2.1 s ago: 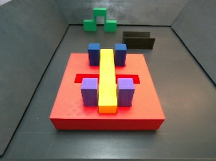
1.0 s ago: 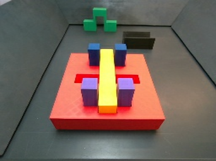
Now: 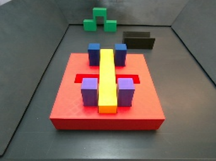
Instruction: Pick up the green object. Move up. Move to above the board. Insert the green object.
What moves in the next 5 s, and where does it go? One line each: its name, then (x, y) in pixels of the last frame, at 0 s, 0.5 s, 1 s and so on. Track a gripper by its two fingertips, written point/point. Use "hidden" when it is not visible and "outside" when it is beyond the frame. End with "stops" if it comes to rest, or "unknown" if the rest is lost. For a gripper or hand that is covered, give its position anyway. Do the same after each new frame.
gripper: (116, 0)/outside (111, 3)/(93, 1) (110, 9)/(92, 7) (107, 11)/(90, 9) (105, 14)/(88, 12) (105, 14)/(88, 12) (105, 14)/(88, 12) (105, 14)/(88, 12) (100, 13)/(93, 12) (100, 11)/(93, 11) (101, 11)/(94, 10)

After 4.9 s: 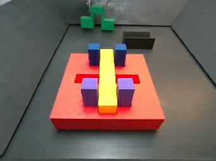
green arch-shaped block: (98, 18) (98, 10) hidden hidden hidden hidden (102, 0) (102, 0) (109, 4) (121, 26) (122, 41)
gripper: (101, 11)/(94, 11) (102, 3)/(94, 3) outside outside outside outside outside outside outside (132, 11)/(113, 10) (132, 32)/(114, 31)

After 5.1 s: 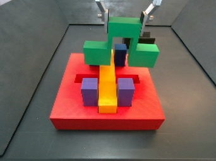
green arch-shaped block: (122, 43) (111, 49) (107, 54) (107, 58) (107, 62) (110, 61) (109, 62) (109, 62) (109, 62) (109, 64) (108, 69)
gripper: (132, 32)/(114, 31) (120, 40)/(103, 38) (115, 49)/(98, 47) (116, 50)/(99, 49) (116, 55)/(99, 53) (119, 53)/(103, 51) (119, 53)/(103, 52) (115, 56)/(99, 55) (118, 55)/(101, 54) (118, 57)/(102, 57) (117, 63)/(101, 63)

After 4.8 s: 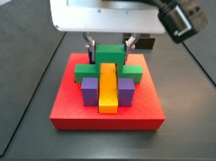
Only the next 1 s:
green arch-shaped block: (109, 66) (108, 74) (108, 76)
gripper: (117, 58)/(101, 58) (116, 68)/(101, 68) (116, 71)/(101, 70)

